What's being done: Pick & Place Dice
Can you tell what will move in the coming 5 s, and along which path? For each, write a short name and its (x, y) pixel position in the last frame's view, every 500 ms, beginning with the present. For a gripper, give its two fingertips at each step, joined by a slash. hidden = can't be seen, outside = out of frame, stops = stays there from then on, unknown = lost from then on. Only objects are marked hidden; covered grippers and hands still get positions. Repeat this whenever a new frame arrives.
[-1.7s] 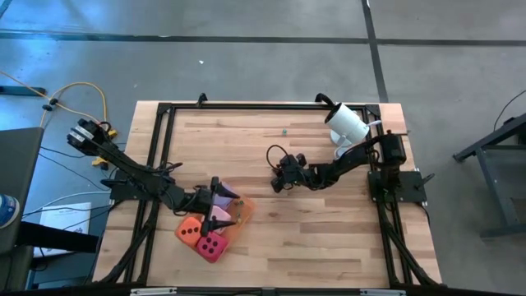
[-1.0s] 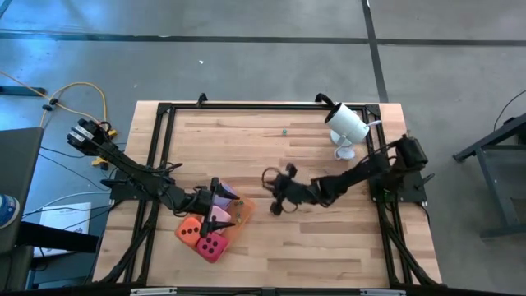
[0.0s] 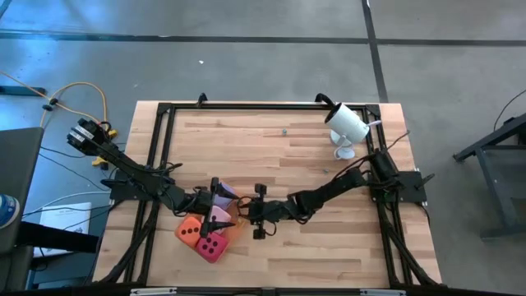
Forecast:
robot's right gripper: (238, 214)/(239, 209) (238, 220)/(239, 205) (241, 214)/(243, 199) (279, 191)/(288, 178) (317, 180)/(331, 175) (322, 173)/(335, 171) (318, 166)/(331, 165) (316, 169)/(330, 167) (317, 171)/(330, 170) (319, 172)/(329, 171) (323, 172)/(324, 171)

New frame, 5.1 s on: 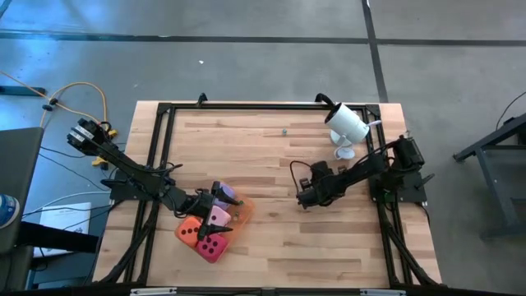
robot's right gripper: (322, 171)/(324, 171) (271, 196)/(272, 194) (242, 213)/(242, 212) (234, 214)/(235, 208) (233, 216)/(237, 199) (234, 218)/(238, 200) (256, 181)/(267, 167) (268, 142)/(281, 134) (275, 139)/(287, 132) stops

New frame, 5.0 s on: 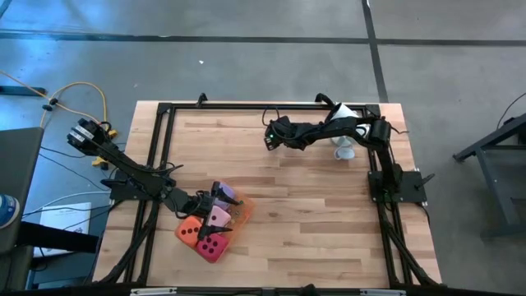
robot's right gripper: (278, 137)/(290, 132) (281, 135)/(284, 134) (279, 136)/(286, 133) (277, 132)/(284, 130) (280, 130)/(284, 129) (281, 130)/(282, 130) (264, 163)/(265, 162) (246, 206)/(246, 205) (240, 214)/(240, 212) (238, 219)/(239, 210) (237, 220)/(239, 207)

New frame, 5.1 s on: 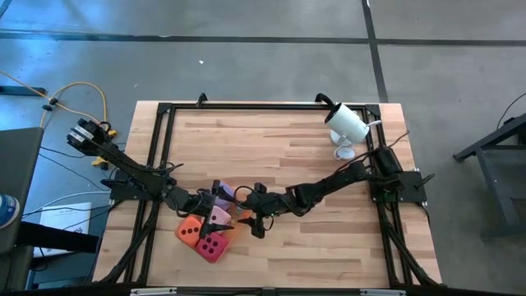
translucent orange tray: (215, 221) (215, 221) (217, 220) (217, 220) (221, 218) (230, 213) (240, 208) (255, 201) (268, 195) stops
orange die: (190, 231) (190, 231) (192, 230) (192, 230) (196, 228) (206, 223) (216, 218) (231, 210) (244, 201) stops
magenta die: (212, 246) (213, 246) (215, 243) (215, 243) (218, 242) (228, 237) (238, 232) (251, 224) (262, 217) stops
light pink die: (217, 219) (217, 219) (217, 217) (217, 217) (221, 215) (230, 211) (240, 207) (255, 199) (268, 192) stops
purple die: (222, 196) (221, 195) (219, 194) (219, 194) (223, 192) (233, 188) (243, 184) (259, 177) (274, 171) stops
tiny translucent die: (235, 215) (235, 215) hidden hidden hidden hidden hidden hidden hidden (286, 188) (286, 188)
robot's right gripper: (238, 220)/(239, 206) (238, 218)/(240, 205) (239, 219)/(239, 205) (239, 211)/(239, 210) (241, 200)/(241, 200) (246, 195)/(246, 195) (261, 188)/(261, 188) (291, 182)/(291, 182) (301, 174)/(301, 174) (316, 169)/(316, 169) (317, 188)/(317, 188)

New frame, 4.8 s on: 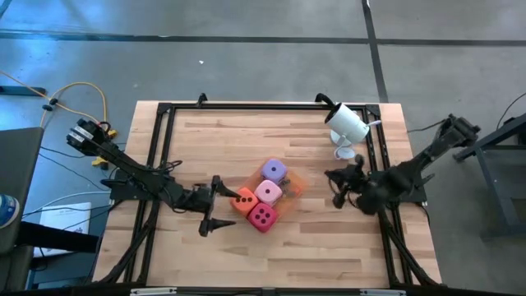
robot's left gripper: (241, 198)/(236, 223) (242, 190)/(238, 216) (242, 191)/(238, 217) (242, 191)/(238, 217) (242, 187)/(235, 210) (216, 172)/(210, 193) (218, 178)/(214, 194) (215, 181)/(215, 183) (213, 184)/(213, 185) stops
robot's right gripper: (325, 171)/(325, 171) (319, 182)/(319, 182) (323, 179)/(323, 179) (331, 171)/(331, 171) stops

